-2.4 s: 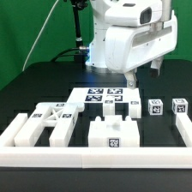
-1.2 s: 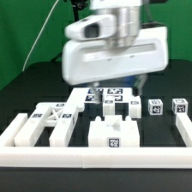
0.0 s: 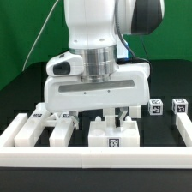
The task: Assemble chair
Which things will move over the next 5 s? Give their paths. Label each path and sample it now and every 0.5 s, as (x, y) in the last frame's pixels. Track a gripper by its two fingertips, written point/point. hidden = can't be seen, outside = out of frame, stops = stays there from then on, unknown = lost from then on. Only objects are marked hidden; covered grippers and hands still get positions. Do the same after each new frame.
white chair seat: (114, 133) (116, 133) (118, 133) (123, 134) (131, 138) (155, 140) (163, 140) (164, 141) stops
gripper: (83, 130)/(115, 127) (81, 134)/(107, 131) (93, 132)/(95, 132) (93, 132)/(95, 132) (101, 137)/(103, 137) (125, 141)/(127, 141) (135, 141)/(137, 141) (127, 142)/(145, 141) (119, 142)/(153, 140) (119, 142)/(153, 140) (123, 111)/(155, 108)

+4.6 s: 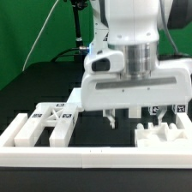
white chair leg: (135, 108) (135, 108) (135, 108) (135, 108) (135, 108) (135, 108) (136, 108) (137, 105) (146, 89) (158, 82) (170, 78)
gripper: (119, 136)/(152, 134) (123, 109)/(154, 107) (122, 105)/(152, 104) (119, 104)/(147, 105) (124, 106)/(151, 108) (123, 109)/(149, 110) (130, 109)/(142, 110) (130, 108)/(142, 108) (140, 78)/(154, 78) (150, 82)/(164, 81) (165, 69)/(180, 68)

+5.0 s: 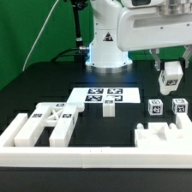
white chair leg: (170, 78) (190, 84) (179, 98) (181, 105) (181, 109) (181, 116) (189, 123) (190, 122) (186, 121) (184, 128) (184, 128)
gripper: (165, 69)/(180, 68) (184, 69)/outside (174, 79)/(190, 77) (169, 95)/(185, 94) (174, 91)/(190, 90) (173, 96)/(188, 95) (181, 106)/outside (184, 105)/outside (178, 104)/outside (177, 113)/(190, 111) (172, 114)/outside

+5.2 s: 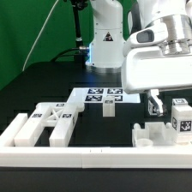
gripper: (167, 114)/outside (168, 114)/outside (160, 121)/outside (161, 120)/outside (169, 118)/(185, 117) (175, 116)/(189, 118) (181, 116)/(190, 120) (170, 117)/outside (167, 124)/outside (176, 124)/outside (174, 122)/(189, 124)

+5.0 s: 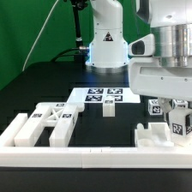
gripper: (174, 122)/(189, 124) (180, 120)/(186, 125) (174, 119)/outside (164, 122)/outside (167, 124)/outside (174, 122)/(190, 122) (180, 120)/outside (186, 120)/outside (170, 121)/outside (167, 123)/outside (176, 123)/outside

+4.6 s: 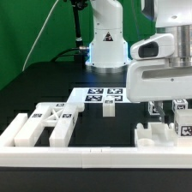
white chair leg: (185, 132) (183, 132) (184, 131) (183, 131) (180, 131) stops
gripper: (168, 123)/outside (176, 122)/outside (181, 119)/outside (185, 118)/(189, 125) (184, 117)/(187, 129) (168, 95)/(175, 106) (168, 95)/(174, 106) (142, 93)/(155, 102) (141, 93)/(165, 99) (119, 97)/(148, 100) (105, 102)/(135, 101)

